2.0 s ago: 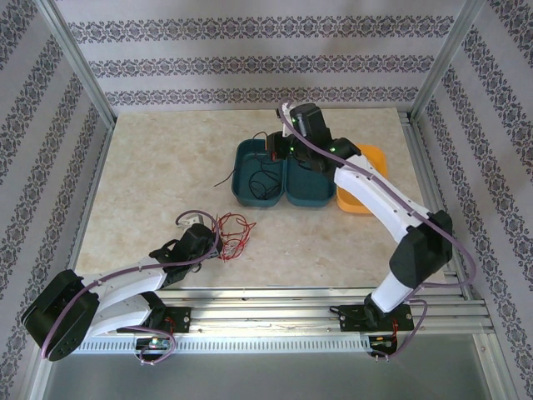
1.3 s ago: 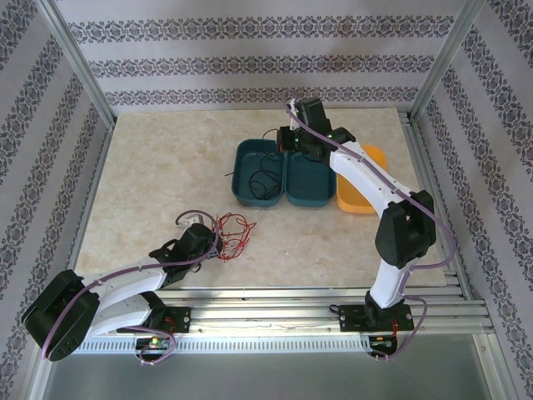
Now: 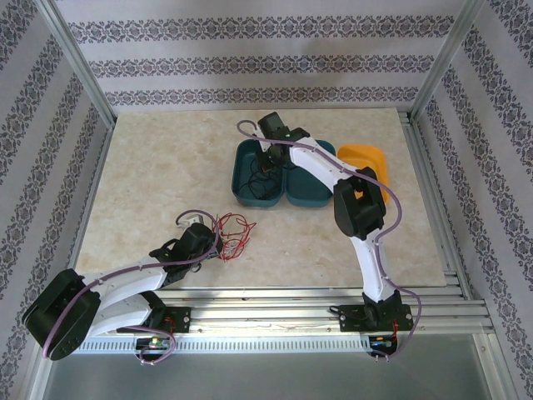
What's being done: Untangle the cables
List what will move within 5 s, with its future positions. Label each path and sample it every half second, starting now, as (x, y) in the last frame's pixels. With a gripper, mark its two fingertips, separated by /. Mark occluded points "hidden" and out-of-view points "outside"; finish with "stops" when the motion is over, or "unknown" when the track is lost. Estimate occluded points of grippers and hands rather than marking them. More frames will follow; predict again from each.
robot's right gripper: (267, 163)/(267, 163) (268, 167)/(268, 167) (266, 154)/(276, 150) (264, 157)/(275, 153) (266, 165)/(276, 161) (268, 167)/(273, 164) (275, 155)/(275, 155) (272, 149)/(272, 149) (265, 157)/(271, 149) (257, 151)/(266, 143) (234, 162)/(242, 155)

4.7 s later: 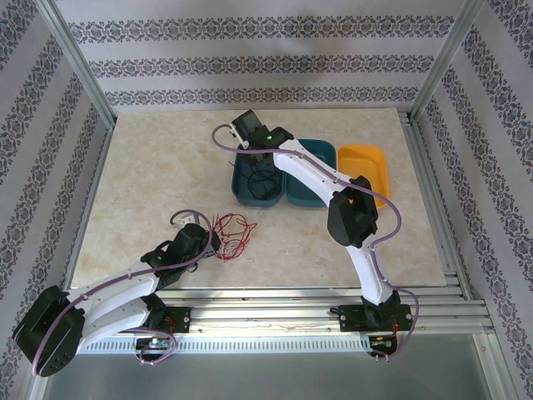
robot's left gripper: (207, 240)/(215, 237) (206, 240)/(214, 237) (206, 240)/(214, 237) (206, 241)/(214, 238) (206, 242)/(214, 238) (206, 240)/(214, 237) (206, 240)/(214, 237) (205, 240)/(216, 235) (203, 238)/(216, 233) (197, 234)/(214, 228) (189, 231)/(215, 222)
robot's right gripper: (250, 154)/(258, 148) (227, 164)/(235, 157) (229, 164)/(235, 158) (232, 158)/(232, 158) (240, 157)/(240, 157) (260, 151)/(260, 151) (261, 163)/(261, 163) (258, 164)/(266, 162) (255, 146)/(267, 142) (263, 177)/(275, 173) (254, 229)/(267, 228)

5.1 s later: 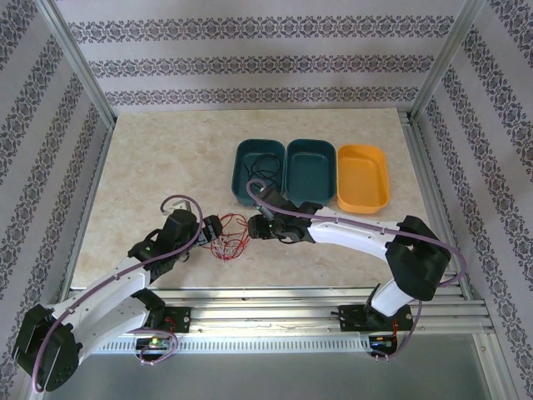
red cable: (236, 233) (236, 233) (239, 232) (243, 229) (251, 219) (258, 208) (264, 208) (262, 206) (261, 198) (266, 182) (281, 179)
red cable: (231, 237) (231, 237) (233, 236) (234, 235) (235, 231) (236, 227) (255, 229) (257, 233) (257, 233) (249, 230) (247, 231)
red cable: (231, 240) (231, 240) (232, 239) (232, 238) (232, 234) (232, 231) (251, 233) (254, 236) (253, 236) (247, 234) (245, 234)
white cable: (224, 248) (224, 248) (228, 246) (232, 244) (236, 238) (241, 233) (257, 234) (259, 236) (257, 237) (249, 238) (248, 237)
robot's left gripper: (189, 232)/(215, 222) (196, 228)/(222, 221) (204, 229)/(220, 225) (206, 226)/(210, 224) (197, 227)/(201, 226) (188, 228)/(192, 226) (187, 233)/(202, 227) (235, 222)/(255, 228) (235, 227)/(251, 230) (232, 232)/(238, 233) (217, 231)/(230, 231)
robot's right gripper: (253, 228)/(265, 227) (251, 224)/(260, 225) (250, 225)/(253, 226) (259, 217)/(259, 217) (272, 207)/(272, 207) (277, 192)/(277, 192) (274, 187)/(274, 187) (267, 186)/(267, 186) (267, 179)/(267, 179) (283, 163)/(283, 163) (303, 146)/(303, 146)

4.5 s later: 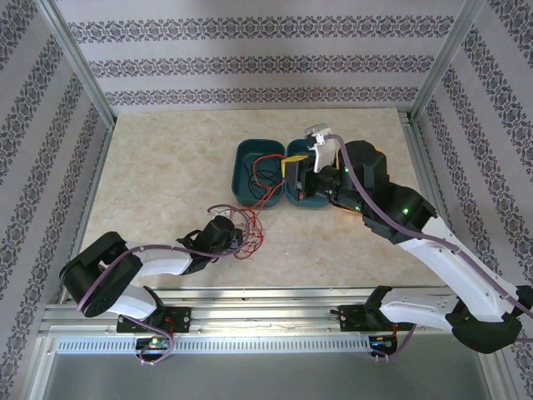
red cable: (266, 182) (281, 179) (297, 176) (312, 173) (312, 177) stops
robot's left gripper: (233, 232)/(238, 233) (217, 231)/(230, 231) (211, 230)/(226, 230) (205, 232)/(226, 230) (201, 231)/(225, 229) (199, 232)/(225, 230) (196, 232)/(224, 229) (195, 232)/(222, 229) (190, 234)/(218, 230) (189, 233)/(217, 228) (192, 232)/(218, 223)
robot's right gripper: (283, 163)/(283, 163) (302, 146)/(302, 146) (321, 136)/(321, 136) (325, 142)/(325, 142) (328, 145)/(328, 145) (324, 146)/(324, 146) (312, 164)/(312, 164) (309, 176)/(309, 176) (311, 158)/(321, 158) (302, 176)/(313, 175) (274, 219)/(285, 215)

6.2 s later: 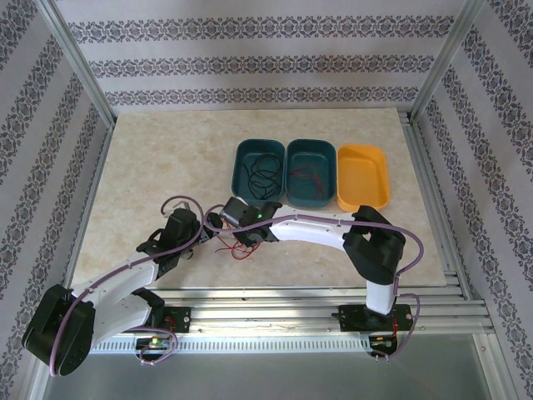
red cable: (242, 234) (242, 234) (240, 234) (239, 234) (242, 230) (256, 214) (277, 193) (297, 179) (309, 177) (312, 177) (314, 179)
robot's left gripper: (194, 233)/(216, 220) (194, 233)/(216, 220) (194, 233)/(216, 220) (195, 235)/(217, 223) (216, 229)/(236, 223) (216, 233)/(234, 228) (215, 234)/(234, 228) (211, 233)/(235, 225) (203, 230)/(227, 221) (199, 233)/(223, 224) (198, 233)/(223, 225)
robot's right gripper: (247, 233)/(254, 227) (245, 231)/(250, 227) (247, 232)/(250, 230) (245, 221)/(246, 221) (247, 210)/(247, 210) (252, 197)/(252, 197) (275, 180)/(275, 180) (313, 157)/(313, 157) (324, 146)/(324, 146) (324, 147)/(324, 147) (321, 159)/(321, 159)

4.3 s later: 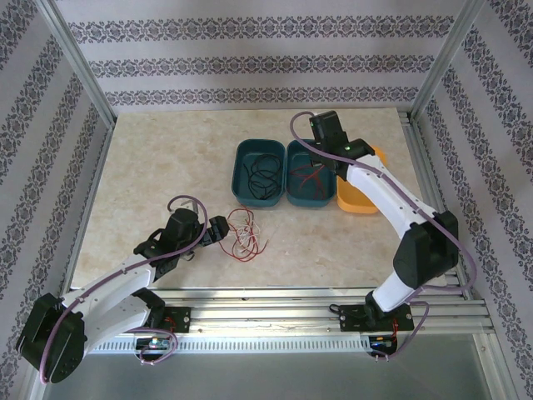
robot's left gripper: (200, 232)/(224, 223) (199, 233)/(223, 225) (198, 234)/(223, 225) (198, 235)/(223, 226) (198, 237)/(223, 228) (206, 236)/(223, 229) (217, 246)/(229, 242) (221, 249)/(232, 245) (226, 242)/(226, 242) (223, 223)/(223, 223) (228, 219)/(228, 219)
robot's right gripper: (325, 146)/(325, 146) (322, 154)/(322, 154) (316, 166)/(317, 166) (304, 161)/(312, 157) (301, 161)/(313, 157) (272, 203)/(301, 192) (267, 226)/(296, 217) (268, 221)/(297, 214) (266, 218)/(295, 211) (260, 215)/(283, 209) (251, 218)/(263, 214)

